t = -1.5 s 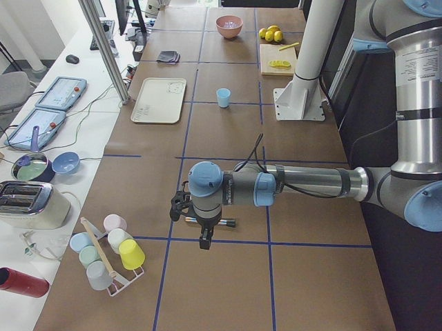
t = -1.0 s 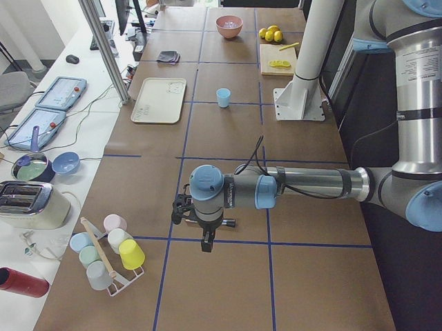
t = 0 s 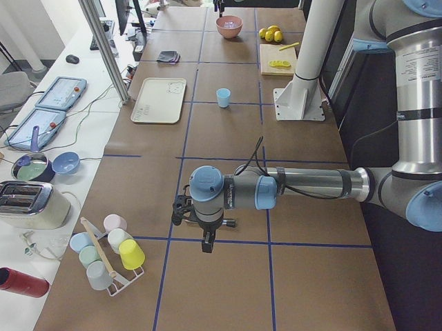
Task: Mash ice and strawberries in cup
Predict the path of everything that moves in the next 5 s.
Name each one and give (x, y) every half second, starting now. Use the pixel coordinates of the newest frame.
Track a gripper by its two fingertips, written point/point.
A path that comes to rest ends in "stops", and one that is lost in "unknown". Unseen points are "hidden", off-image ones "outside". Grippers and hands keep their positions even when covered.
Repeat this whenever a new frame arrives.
clear ice cube: (227, 26) (227, 26) (227, 25) (224, 22) (221, 18) (218, 15) (216, 21) (216, 32) (222, 52) (224, 71) (226, 87)
robot's right gripper: (221, 17)/(216, 12) (223, 24)/(219, 19) (227, 26)/(223, 21) (228, 27)/(225, 23) (226, 25)/(225, 24) (219, 16)/(218, 15) (214, 17)/(214, 16) (215, 30)/(215, 29) (221, 52)/(221, 50) (226, 80)/(226, 77) (225, 88)/(225, 86)

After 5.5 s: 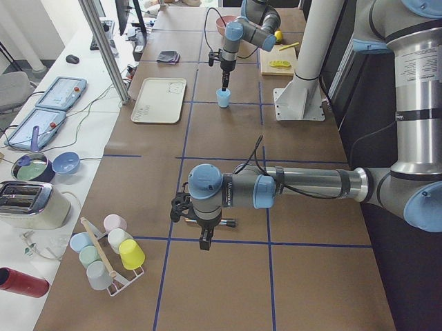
robot's right gripper: (223, 91)/(223, 84) (222, 89)/(222, 79) (216, 68)/(215, 59) (218, 40)/(214, 32) (225, 24)/(220, 18) (233, 19)/(228, 13) (234, 22)/(229, 17) (234, 24)/(230, 19) stops

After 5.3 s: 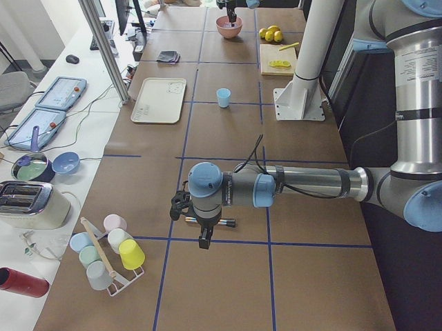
clear ice cube: (233, 26) (227, 24) (222, 22) (218, 26) (218, 53) (219, 78) hidden hidden hidden hidden hidden
robot's right gripper: (233, 26)/(230, 23) (232, 25)/(231, 24) (227, 19)/(226, 17) (216, 24)/(216, 23) (216, 53)/(216, 51) (219, 79)/(220, 76) (223, 90)/(224, 88) (225, 93)/(225, 86) (223, 90)/(224, 80) (218, 68)/(217, 59) (214, 39)/(211, 31)

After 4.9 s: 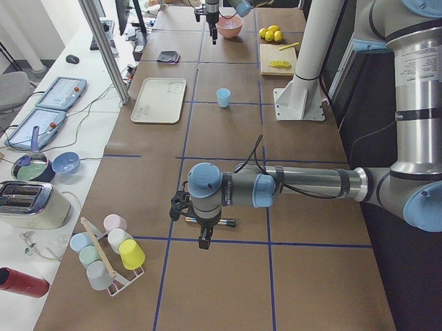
robot's right gripper: (214, 45)/(212, 37) (222, 20)/(217, 14) (231, 16)/(225, 11) (233, 18)/(228, 12) (232, 20)/(228, 14) (232, 23)/(229, 18) stops

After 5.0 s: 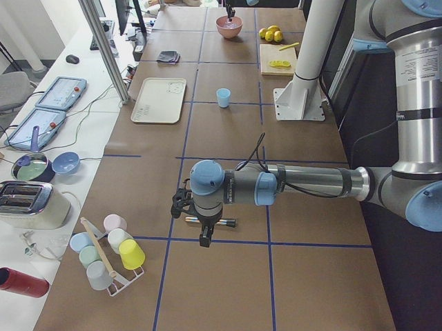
clear ice cube: (230, 21) (225, 22) (220, 23) (216, 38) (218, 57) (221, 75) (224, 91) hidden hidden hidden hidden
robot's left gripper: (208, 241)/(214, 217) (208, 242)/(214, 218) (208, 243)/(214, 218) (208, 242)/(214, 217) (208, 242)/(214, 217) (208, 242)/(214, 217) (208, 243)/(214, 218) (208, 242)/(214, 217) (206, 240)/(213, 215) (198, 233)/(206, 209) (182, 225)/(191, 202)
robot's right gripper: (231, 21)/(229, 19) (229, 13)/(228, 12) (220, 20)/(220, 18) (216, 37)/(216, 36) (216, 60)/(216, 58) (222, 81)/(222, 79) (224, 91)/(224, 88) (222, 92)/(224, 82) (204, 72)/(206, 63) (195, 41)/(194, 34) (207, 15)/(204, 9)

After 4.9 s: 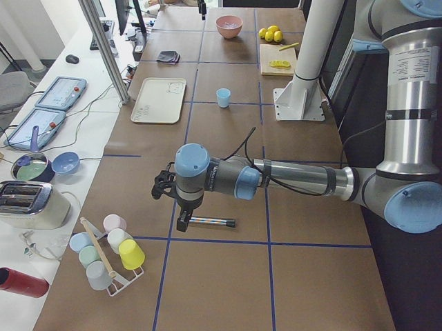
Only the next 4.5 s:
red strawberry: hidden hidden hidden (223, 181) (223, 181) (223, 181) (223, 181) (223, 169) (223, 148) (223, 127)
robot's left gripper: (185, 227)/(194, 204) (179, 222)/(188, 199) (184, 198)/(193, 178) (197, 179)/(202, 161) (209, 181)/(213, 165) (215, 185)/(219, 169) (219, 187)/(223, 172) (222, 185)/(224, 175) (224, 174)/(225, 169) (224, 133)/(225, 129)
robot's right gripper: (204, 20)/(201, 14) (222, 3)/outside (232, 1)/outside stops

